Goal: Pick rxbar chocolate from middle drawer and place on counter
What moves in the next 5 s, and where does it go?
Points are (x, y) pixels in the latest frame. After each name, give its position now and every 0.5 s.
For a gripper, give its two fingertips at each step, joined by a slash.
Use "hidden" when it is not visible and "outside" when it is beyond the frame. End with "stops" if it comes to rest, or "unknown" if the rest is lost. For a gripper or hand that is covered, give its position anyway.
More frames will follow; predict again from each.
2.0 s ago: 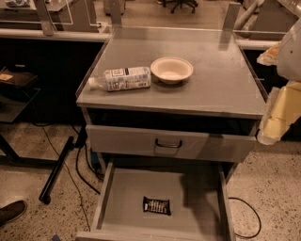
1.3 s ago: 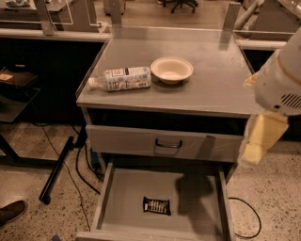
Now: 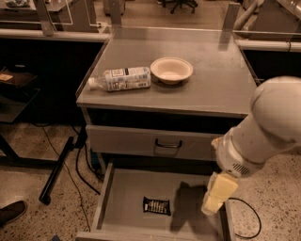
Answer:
robot gripper with yellow fingers: (207, 211)/(213, 143) (201, 214)/(208, 149) (193, 218)/(202, 157) (183, 222)/(193, 166) (179, 223)/(190, 170) (168, 224)/(181, 175) (164, 225)/(178, 177) (156, 227)/(170, 179) (150, 224)/(164, 178) (150, 226)/(165, 180) (153, 222)/(166, 179)

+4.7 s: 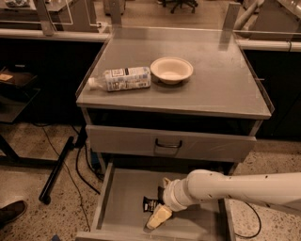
robot gripper with yellow fingers: (150, 226)/(165, 180) (153, 222)/(166, 179) (151, 224)/(165, 181) (149, 225)/(163, 184) (149, 227)/(162, 186) (149, 225)/(162, 188) (149, 219)/(161, 187) (148, 218)/(161, 188) (149, 214)/(159, 190) (151, 209)/(156, 193) (151, 208)/(156, 194)

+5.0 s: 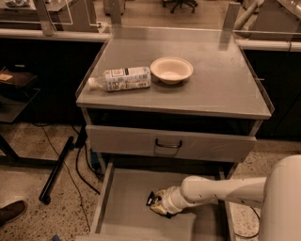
black rxbar chocolate bar: (160, 205) (158, 198) (160, 188) (170, 185) (174, 186) (182, 193) (183, 192) (194, 187) (206, 179) (218, 169) (228, 154)
robot gripper with yellow fingers: (151, 208)/(156, 194) (149, 200)/(153, 187) (151, 189)/(155, 178) (160, 185)/(164, 175) (164, 187)/(168, 177) (171, 193)/(174, 184) (172, 191)/(176, 182) (182, 184)/(187, 175) (193, 176)/(197, 167) (203, 166)/(208, 157) (213, 150)/(218, 141)

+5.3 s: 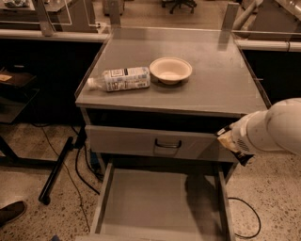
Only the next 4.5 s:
black rxbar chocolate bar: (235, 145) (234, 139) (239, 124) (243, 111) (241, 99) (236, 87) (225, 89) (213, 93) (208, 95) (205, 95)
robot gripper with yellow fingers: (219, 139)/(225, 130) (219, 135)/(224, 126) (223, 120)/(229, 112) (228, 109)/(233, 100) (226, 97)/(232, 88) (221, 85)/(227, 77) (211, 87)/(216, 78) (200, 91)/(205, 82) (195, 93)/(201, 84) (193, 94)/(199, 85)

